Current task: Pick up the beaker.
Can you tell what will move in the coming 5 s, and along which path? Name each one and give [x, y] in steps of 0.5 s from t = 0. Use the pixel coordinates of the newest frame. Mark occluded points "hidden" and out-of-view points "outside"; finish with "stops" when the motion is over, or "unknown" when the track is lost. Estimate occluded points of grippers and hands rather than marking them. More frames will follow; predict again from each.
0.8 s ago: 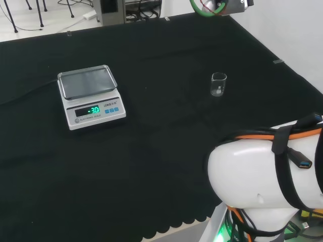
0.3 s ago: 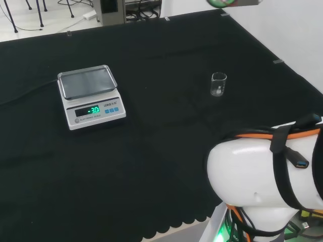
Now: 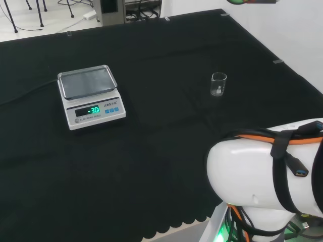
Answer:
robot's hand: outside outside [210, 7] [206, 13] [209, 28] [210, 44] [211, 53] [211, 62] [212, 72] [215, 78] [215, 75]

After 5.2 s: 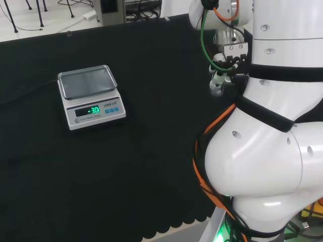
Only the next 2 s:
small clear glass beaker: [218, 84] [218, 85] [218, 78] [218, 72] [219, 66]
robot's hand: [216, 77] [213, 87] [215, 84] [216, 73] [215, 64]

